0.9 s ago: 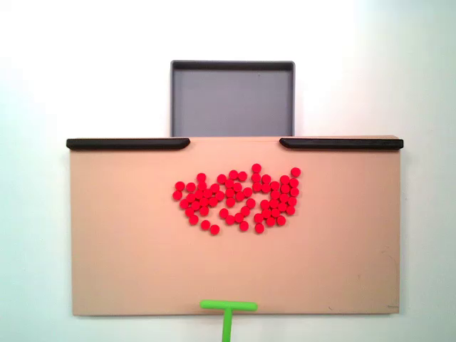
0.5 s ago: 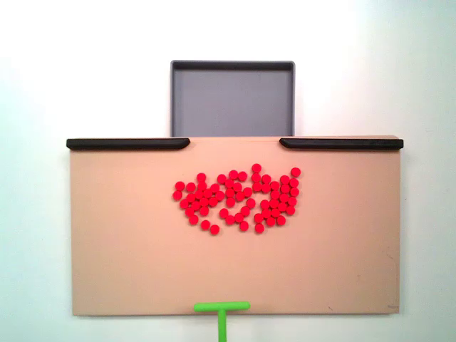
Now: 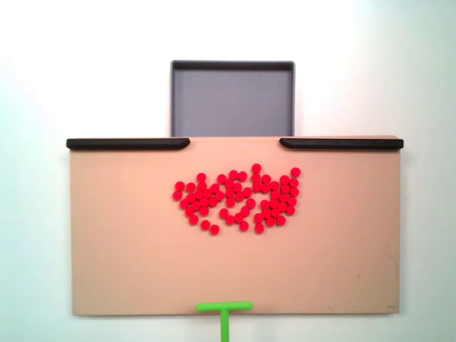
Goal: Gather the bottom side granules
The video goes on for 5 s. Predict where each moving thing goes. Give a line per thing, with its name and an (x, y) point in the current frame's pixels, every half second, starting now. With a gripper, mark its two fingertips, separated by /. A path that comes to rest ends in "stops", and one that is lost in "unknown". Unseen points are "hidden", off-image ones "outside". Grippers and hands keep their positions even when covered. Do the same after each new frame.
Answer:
green T-shaped pusher with brown handle: (224, 321) (226, 321) (231, 319) (240, 314) (241, 307) (240, 299) (238, 292) (237, 287) (236, 284) (235, 279) (234, 265)
black robot gripper: outside outside outside (230, 341)/(256, 341) (229, 334)/(255, 334) (228, 325)/(253, 325) (226, 316)/(252, 316) (225, 311)/(250, 311) (224, 308)/(249, 308) (224, 303)/(249, 303) (223, 288)/(248, 288)

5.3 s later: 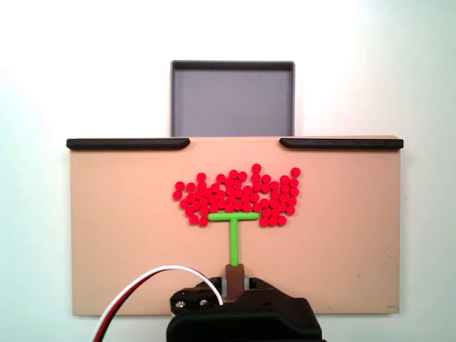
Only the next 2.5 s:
green T-shaped pusher with brown handle: (234, 256) (234, 249) (237, 262) (244, 306) (249, 323) (245, 319)
black robot gripper: (223, 278)/(248, 279) (221, 272)/(247, 273) (220, 268)/(246, 269) outside outside outside

